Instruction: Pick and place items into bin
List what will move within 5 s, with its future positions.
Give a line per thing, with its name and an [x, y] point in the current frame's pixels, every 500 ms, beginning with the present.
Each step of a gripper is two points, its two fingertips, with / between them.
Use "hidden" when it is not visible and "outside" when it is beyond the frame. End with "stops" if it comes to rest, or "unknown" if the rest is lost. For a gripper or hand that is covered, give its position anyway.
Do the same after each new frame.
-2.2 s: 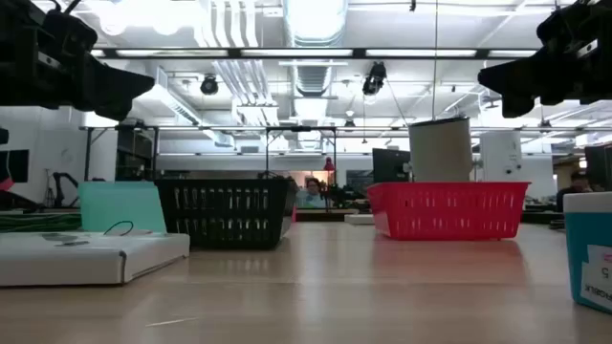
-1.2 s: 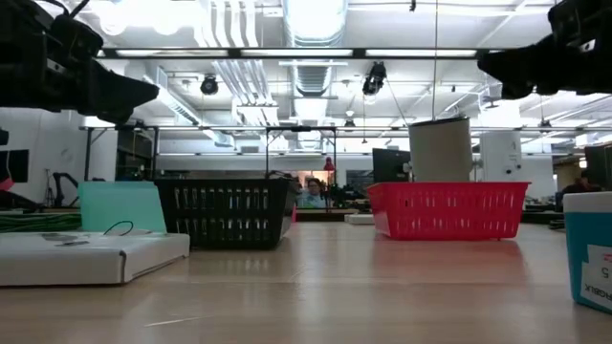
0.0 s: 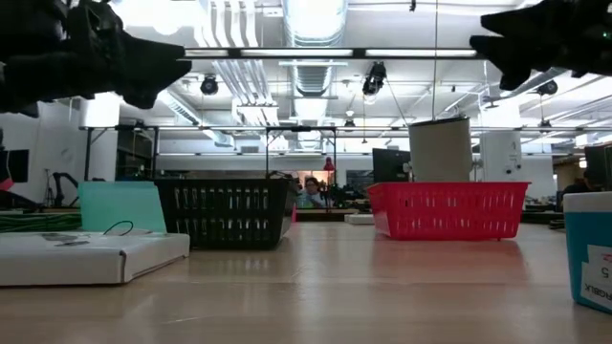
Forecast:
robot's right gripper: [474, 24]/[465, 41] [450, 70]/[453, 88] [481, 116]/[492, 129] [535, 160]/[551, 166] [552, 186]/[565, 186] [573, 213]/[588, 205] [580, 229]/[596, 221] [585, 232]/[602, 224] [592, 236]/[602, 232] [597, 235]/[601, 234] [597, 233]/[601, 231]

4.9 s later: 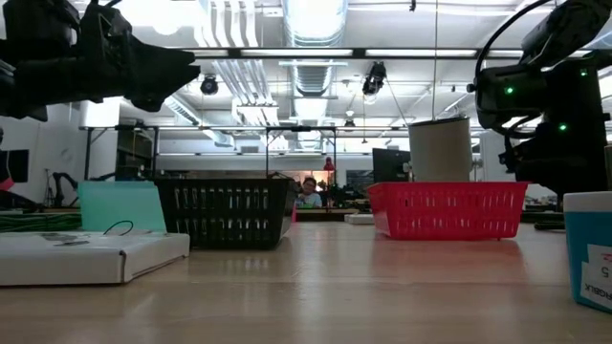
coiled black cable: [576, 226] [578, 224] [581, 223] [578, 215] [541, 167] [501, 133] [462, 128] [450, 108] [437, 89] [435, 79] [432, 80]
robot's left gripper: [202, 70]/[196, 60] [202, 70]/[196, 60] [202, 70]/[196, 60] [202, 70]/[196, 60] [202, 70]/[196, 60] [202, 70]/[196, 60] [202, 70]/[196, 60] [202, 67]/[196, 57] [202, 70]/[196, 61] [207, 70]/[201, 61] [259, 78]/[257, 69]
robot's right gripper: [596, 234]/[600, 232] [586, 227]/[588, 226] [598, 228]/[599, 227] outside [560, 161]/[560, 163] [497, 133]/[497, 135] [449, 127]/[448, 128] [432, 99]/[431, 100] [431, 96]/[430, 97] [429, 85]/[428, 86] [426, 88]/[424, 88]

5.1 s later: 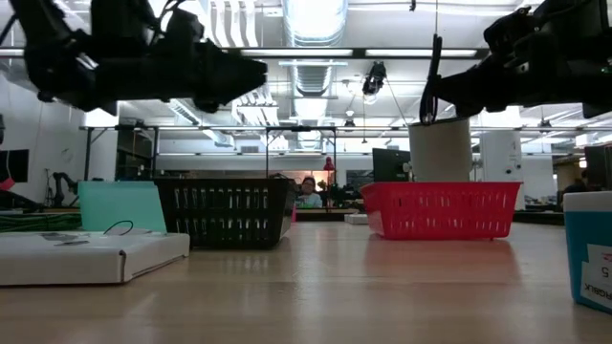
coiled black cable: [431, 80] [411, 92] [360, 100] [334, 104] [318, 107] [312, 103] [312, 103] [312, 107] [313, 112] stops
robot's left gripper: [270, 80]/[270, 71] [311, 84]/[312, 75] [311, 85]/[312, 76] [311, 86]/[312, 77] [311, 85]/[312, 76] [316, 86]/[317, 78] [325, 92]/[327, 83] [325, 91]/[327, 84] [325, 88]/[325, 87] stops
robot's right gripper: [425, 88]/[424, 89] [404, 98]/[404, 99] [353, 110]/[352, 111] [328, 111]/[328, 112] [313, 114]/[313, 114] [307, 109]/[307, 109] [307, 111]/[307, 112] [308, 115]/[308, 116] [308, 118]/[308, 118] [310, 126]/[310, 128] [323, 130]/[321, 137]

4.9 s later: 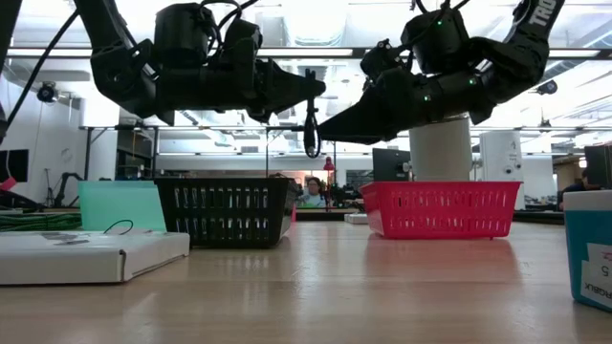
coiled black cable: [311, 114] [311, 115] [309, 112] [303, 104] [290, 99] [276, 104] [262, 108] [243, 118] [221, 133] [202, 146] [185, 160]
robot's left gripper: [324, 88]/[324, 88] [323, 89]/[323, 89] [322, 86]/[322, 85] [318, 79]/[318, 79] [303, 72]/[303, 71] [294, 67]/[294, 66] [284, 88]/[284, 87] [266, 106]/[266, 105] [241, 125]/[241, 125] [218, 142]/[219, 142] [204, 160]/[204, 160]
robot's right gripper: [318, 129]/[317, 135] [352, 156]/[350, 158] [356, 162]/[355, 163] [360, 167]/[359, 168] [363, 170]/[361, 171] [365, 173]/[362, 173] stops

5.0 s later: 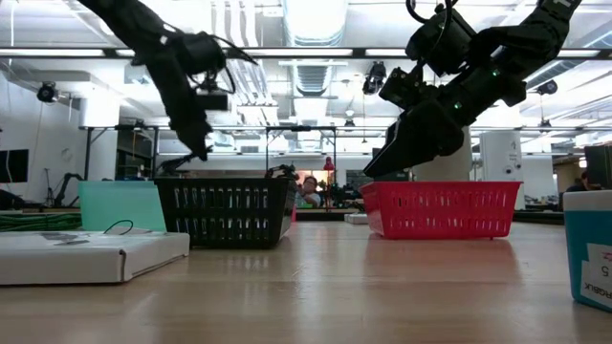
coiled black cable: [185, 160] [191, 189] [192, 205] [192, 209] [193, 214] [193, 221] hidden hidden hidden hidden hidden
robot's left gripper: [204, 160]/[204, 160] [210, 193]/[210, 194] [202, 200]/[202, 201] [202, 201]/[201, 202] [203, 199]/[199, 204] [201, 185]/[200, 190] [192, 171]/[195, 175] [187, 178]/[195, 178] [184, 175]/[194, 175] [167, 167]/[177, 166] [171, 161]/[182, 159]

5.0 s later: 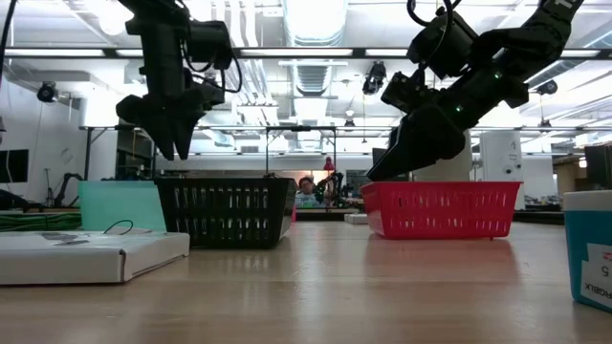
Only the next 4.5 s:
robot's left gripper: [171, 161]/[182, 159] [165, 156]/[177, 152] [155, 153]/[166, 149] [144, 150]/[155, 146] [124, 151]/[135, 147] [105, 155]/[115, 152] [79, 154]/[89, 155] [5, 177]/[17, 183] outside/[8, 193] [3, 192]/[20, 198]

